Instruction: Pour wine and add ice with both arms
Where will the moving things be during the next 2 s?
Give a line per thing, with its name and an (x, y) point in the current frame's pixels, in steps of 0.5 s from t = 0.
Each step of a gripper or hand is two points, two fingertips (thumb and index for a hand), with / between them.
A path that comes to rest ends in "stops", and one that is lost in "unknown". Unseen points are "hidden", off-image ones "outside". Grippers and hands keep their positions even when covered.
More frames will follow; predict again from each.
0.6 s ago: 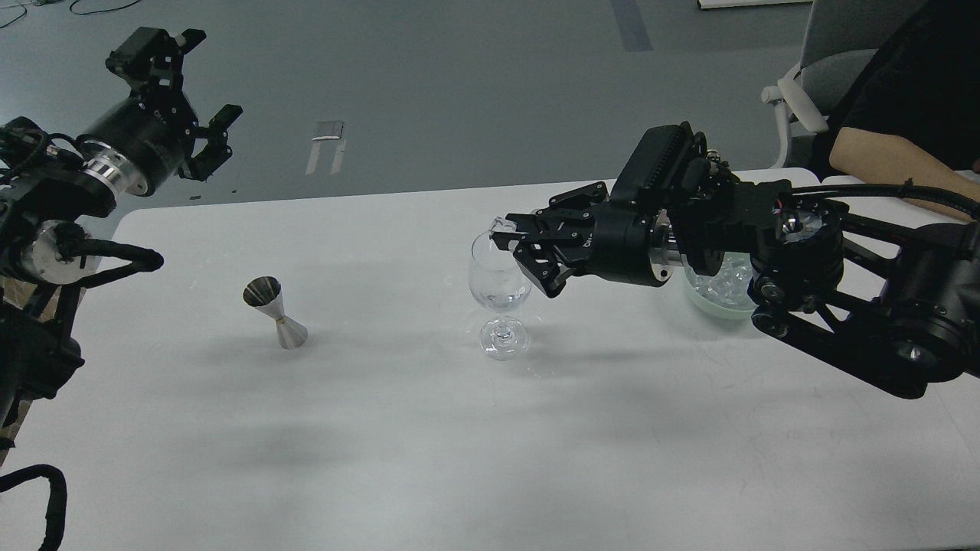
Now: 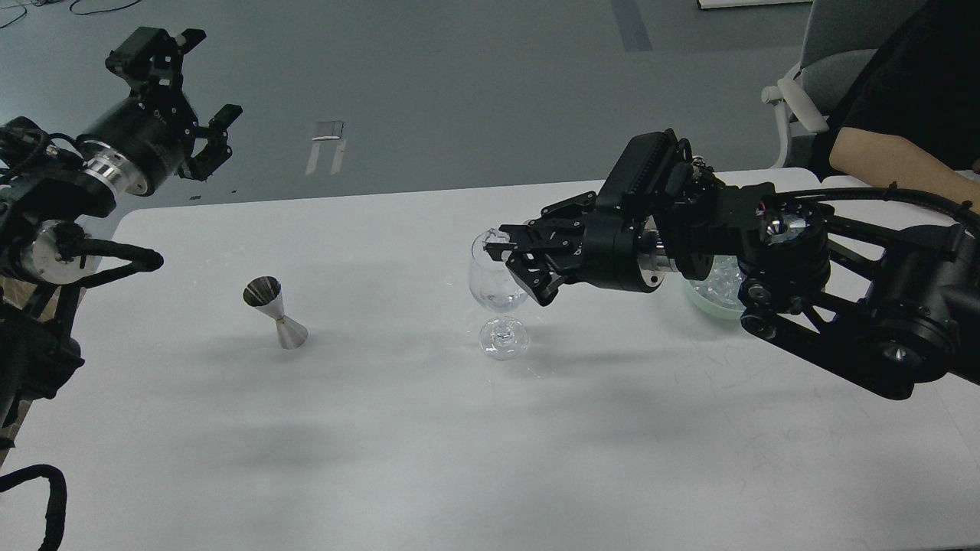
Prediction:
clear ice cube: (496, 239) (502, 292) stops
right robot hand: (487, 248)/(501, 228) (483, 236)/(504, 210) (481, 207)/(514, 170) outside outside
robot's right gripper: (490, 260)/(503, 242) (487, 265)/(505, 239) (495, 122)/(548, 91) outside outside

